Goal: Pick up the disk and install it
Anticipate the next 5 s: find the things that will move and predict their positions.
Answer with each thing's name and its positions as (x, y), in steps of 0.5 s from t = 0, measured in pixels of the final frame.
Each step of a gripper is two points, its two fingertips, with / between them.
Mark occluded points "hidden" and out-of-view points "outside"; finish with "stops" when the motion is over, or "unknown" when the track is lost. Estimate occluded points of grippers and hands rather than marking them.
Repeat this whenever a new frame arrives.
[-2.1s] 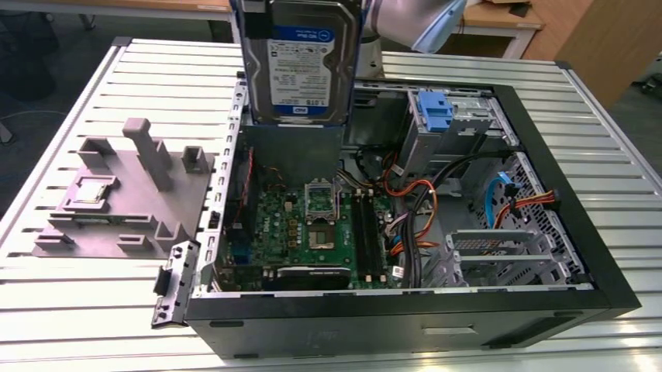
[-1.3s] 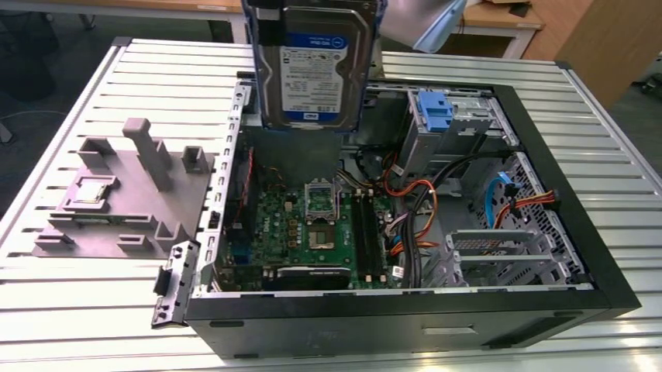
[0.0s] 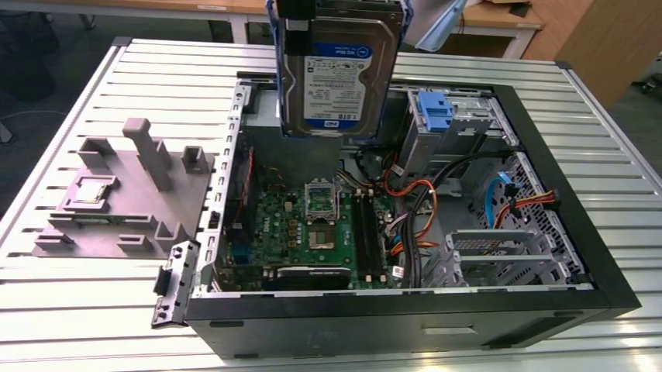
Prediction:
hard disk in blue caddy: (336, 70) (345, 72) (352, 73) (354, 75) (361, 76) (367, 78) (368, 78) (368, 79) (370, 80) (373, 81) (378, 82)
gripper: (297, 39)/(296, 56) (306, 41)/(305, 58) (314, 42)/(314, 59) (316, 45)/(316, 62) (326, 46)/(326, 63) (329, 46)/(330, 63) (329, 47)/(330, 64) (329, 49)/(330, 66) (329, 51)/(330, 68) (335, 51)/(335, 68) (339, 51)/(340, 68)

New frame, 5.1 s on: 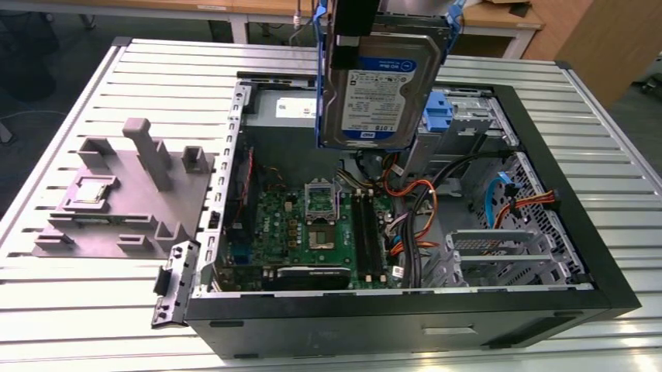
hard disk in blue caddy: (379, 83) (379, 84) (380, 85) (380, 86) (381, 88) (384, 88) (387, 88) (390, 88) stops
gripper: (339, 51)/(340, 68) (339, 51)/(340, 69) (339, 53)/(340, 70) (340, 55)/(341, 73) (340, 57)/(341, 75) (346, 57)/(347, 75) (348, 57)/(350, 75) stops

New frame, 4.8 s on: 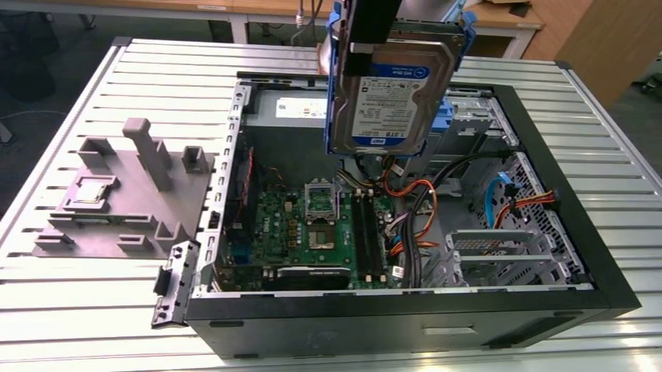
hard disk in blue caddy: (391, 88) (395, 95) (400, 101) (410, 102) (414, 109) (418, 117) (426, 122) (434, 128) (446, 130) (449, 133) (451, 135)
gripper: (351, 57)/(353, 75) (352, 62)/(353, 81) (357, 69)/(359, 88) (370, 70)/(372, 89) (371, 77)/(374, 97) (374, 88)/(377, 110) (377, 95)/(381, 117) (394, 97)/(398, 119) (404, 98)/(409, 120) (405, 105)/(411, 128) (405, 105)/(411, 128)

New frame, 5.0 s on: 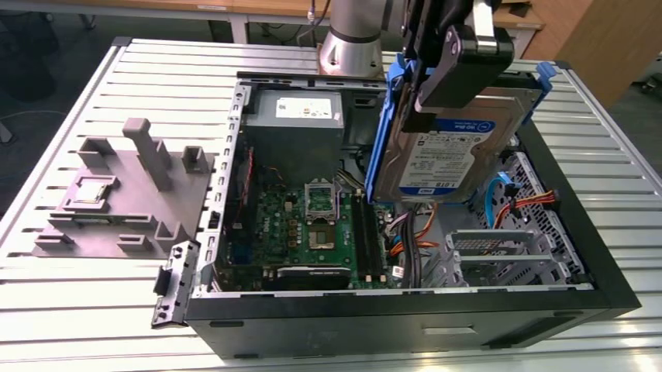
hard disk in blue caddy: (451, 135) (451, 135) (452, 135) (456, 136) (463, 136) (469, 143) (479, 148) (486, 152) (491, 155) stops
gripper: (405, 105)/(411, 128) (405, 105)/(411, 128) (406, 105)/(411, 128) (411, 106)/(417, 129) (418, 106)/(425, 129) (421, 114)/(428, 137) (435, 117)/(442, 141) (445, 120)/(453, 144) stops

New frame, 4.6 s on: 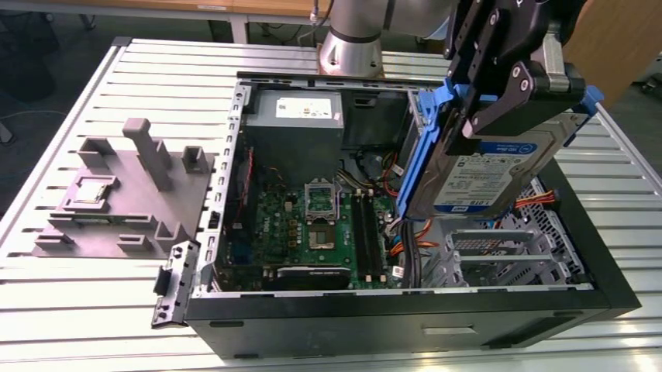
hard disk in blue caddy: (491, 155) (492, 155) (495, 157) (501, 161) (510, 166) (520, 171) (530, 174) (540, 178) (547, 183) (551, 187) (554, 192)
gripper: (446, 125)/(454, 149) (446, 125)/(454, 149) (452, 125)/(460, 149) (456, 130)/(464, 155) (465, 136)/(474, 161) (478, 140)/(488, 165) (490, 144)/(500, 169) (502, 147)/(513, 172) (507, 152)/(518, 177) (514, 157)/(526, 182) (517, 161)/(528, 185)

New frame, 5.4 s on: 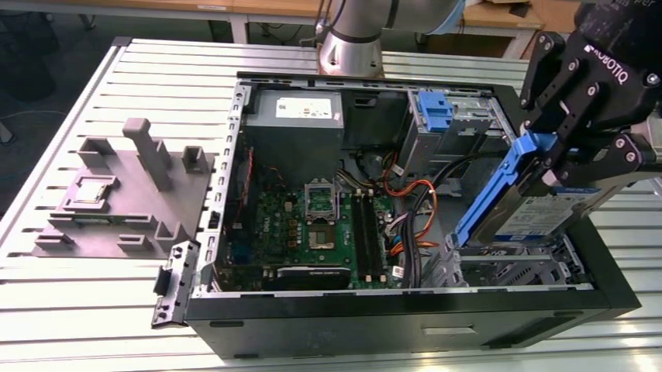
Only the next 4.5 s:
hard disk in blue caddy: (555, 195) (553, 199) (551, 203) (550, 203) (549, 203) (545, 207) (530, 221) (514, 236) (499, 251) (486, 262)
gripper: (519, 164)/(531, 189) (519, 170)/(531, 196) (518, 172)/(530, 197) (517, 173)/(530, 198) (517, 173)/(529, 198) (516, 174)/(527, 199) (515, 175)/(527, 200) (515, 175)/(527, 200) (514, 172)/(529, 203) (510, 173)/(528, 209)

